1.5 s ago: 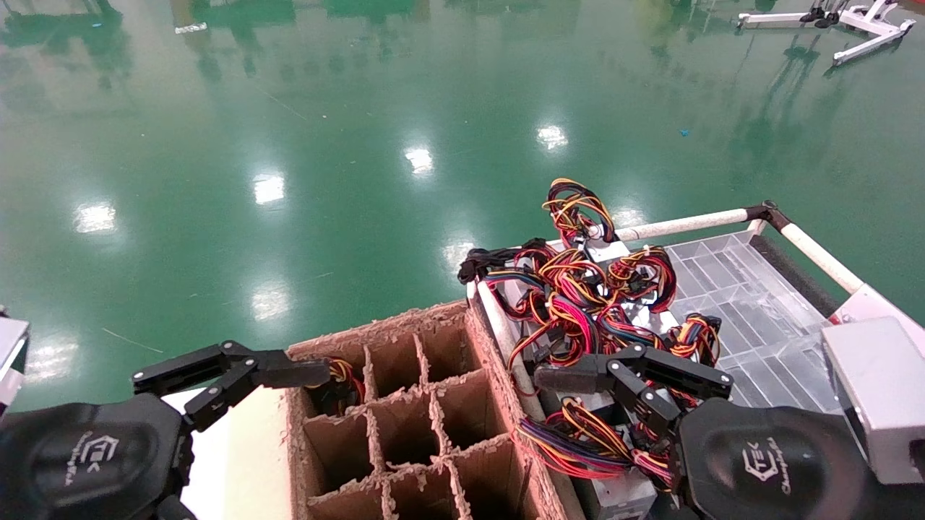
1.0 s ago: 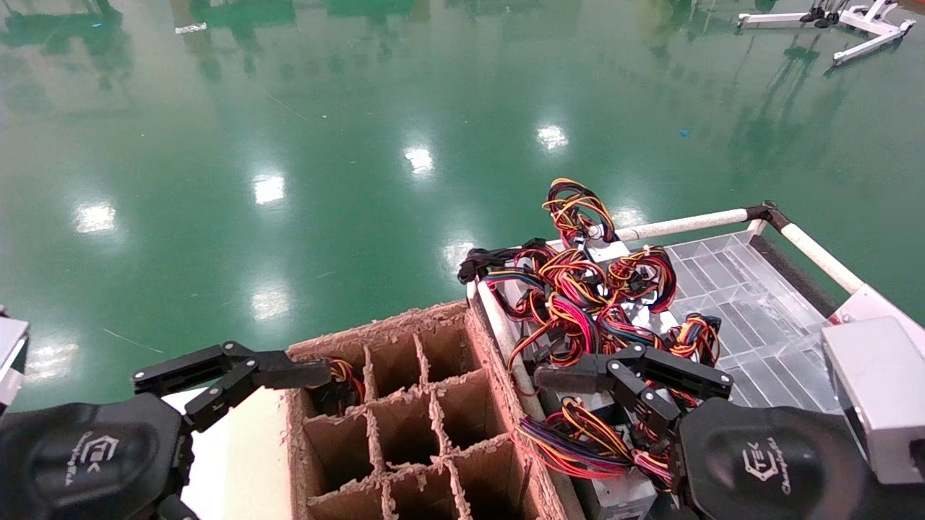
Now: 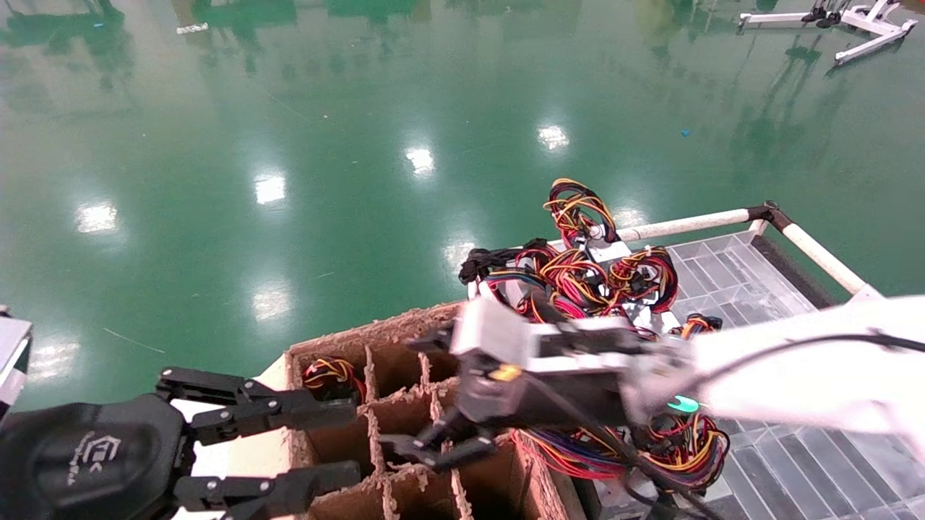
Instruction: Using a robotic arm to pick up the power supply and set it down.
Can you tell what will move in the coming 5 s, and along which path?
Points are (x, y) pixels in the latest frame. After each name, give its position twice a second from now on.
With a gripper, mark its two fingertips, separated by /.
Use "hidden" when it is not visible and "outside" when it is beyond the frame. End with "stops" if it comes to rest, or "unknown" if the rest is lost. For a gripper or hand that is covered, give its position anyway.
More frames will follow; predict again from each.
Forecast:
gray power supply with colored cables: (337, 391) (337, 391) (337, 391) (337, 391) (337, 391) (337, 389) (334, 384) (324, 367) (377, 339) (526, 296) (675, 253)
robot's left gripper: (350, 475)/(350, 404) (356, 446)/(355, 427) (356, 441)/(356, 433) (356, 445)/(355, 428) (352, 470)/(351, 407) (336, 511)/(338, 381) outside/(329, 371) stops
robot's right gripper: (388, 435)/(407, 360) (328, 420)/(347, 352) (314, 421)/(333, 355) (310, 418)/(327, 364) (320, 404)/(330, 376) (329, 375)/(332, 367) (322, 356)/(323, 353) (312, 331)/(314, 329) (333, 254)/(334, 252) (453, 151)/(454, 148) (695, 108)/(697, 105)

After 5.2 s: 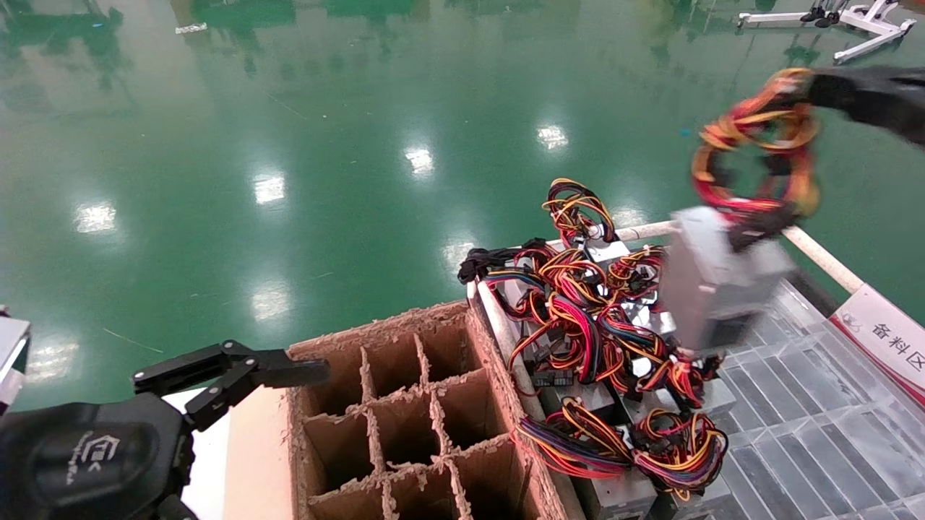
gray power supply with colored cables: (734, 235) (782, 295) (830, 354) (803, 377) (776, 400) (760, 423) (787, 443) (814, 462) (818, 473) (823, 482) (806, 474)
robot's right gripper: (806, 100)/(807, 97) outside outside (873, 317)/(875, 314) (826, 344)/(827, 341) (833, 375)/(834, 372) (884, 421)/(885, 418) outside outside outside (923, 437)/(924, 434)

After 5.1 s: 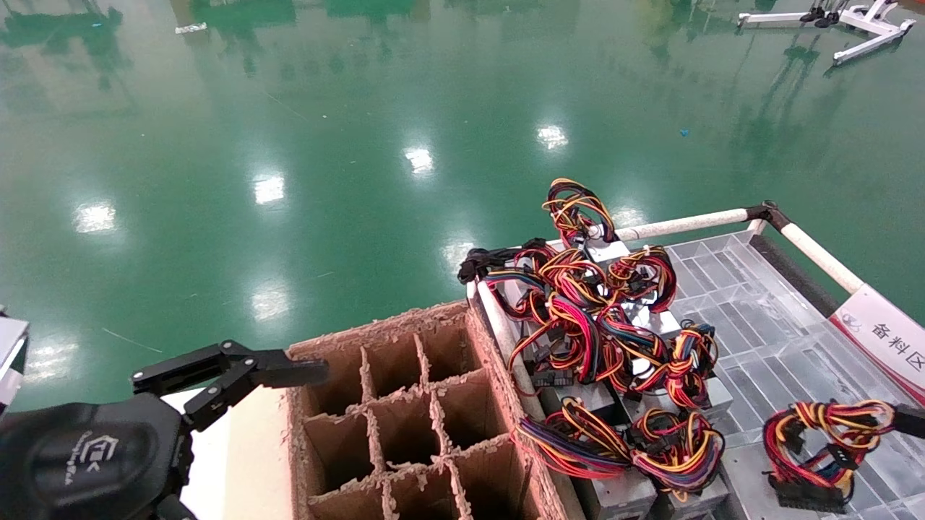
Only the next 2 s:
gray power supply with colored cables: (801, 471) (805, 471) (787, 471) (769, 472) (757, 478)
robot's right gripper: (913, 436)/(915, 433) (902, 430)/(904, 427) (877, 425)/(879, 423) (862, 413)/(866, 406) (781, 402)/(790, 377)

